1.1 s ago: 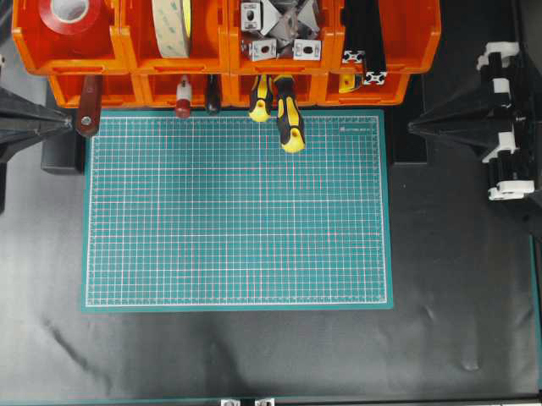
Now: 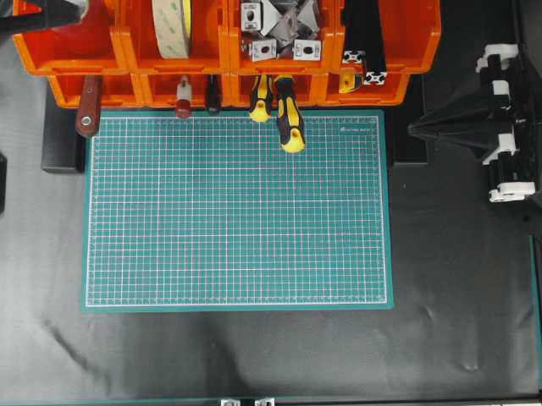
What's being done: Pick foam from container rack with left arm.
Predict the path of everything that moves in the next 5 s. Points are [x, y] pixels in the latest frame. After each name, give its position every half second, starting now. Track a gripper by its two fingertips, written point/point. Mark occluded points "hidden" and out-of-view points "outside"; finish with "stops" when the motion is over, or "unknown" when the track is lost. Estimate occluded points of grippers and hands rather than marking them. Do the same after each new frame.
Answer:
black foam tape roll: [172, 20] [172, 20] [172, 20] [176, 21] [184, 35] [187, 100] [189, 165] [191, 215] [191, 211] [190, 216] [190, 216]
robot's left gripper: [83, 13]/[83, 14] [107, 15]/[128, 10] [148, 10]/outside [176, 15]/[215, 6] outside [206, 114]/[207, 135] [190, 268]/[187, 292] [189, 253]/[186, 274] [189, 244]/[186, 266] [176, 206]/[168, 268] [181, 211]/[172, 275]
robot's right gripper: [421, 119]/[420, 107] [423, 122]/[422, 111] [429, 119]/[428, 107] [432, 118]/[430, 106] [432, 123]/[430, 111] [436, 122]/[435, 109] [440, 127]/[438, 115] stops

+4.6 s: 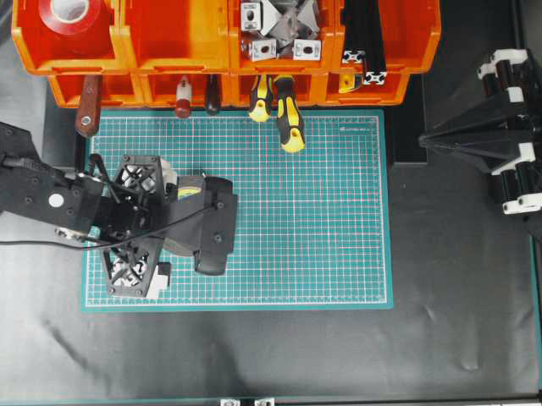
robot's left gripper: [175, 208]/[167, 271] [182, 212]/[171, 278] [145, 202]/[128, 272] [73, 160]/[46, 237] [36, 125]/[11, 201] [43, 121]/[20, 196] [39, 122]/[16, 197] [35, 125]/[11, 199] [35, 126]/[11, 200] [33, 126]/[8, 200] [30, 130]/[6, 201]
robot's right gripper: [440, 128]/[438, 115] [441, 127]/[439, 115] [453, 124]/[451, 111] [457, 123]/[455, 111] [453, 129]/[450, 116] [453, 128]/[451, 116] [457, 127]/[454, 115] [459, 127]/[456, 114] [461, 126]/[458, 113] [457, 128]/[454, 116] [445, 140]/[443, 128]

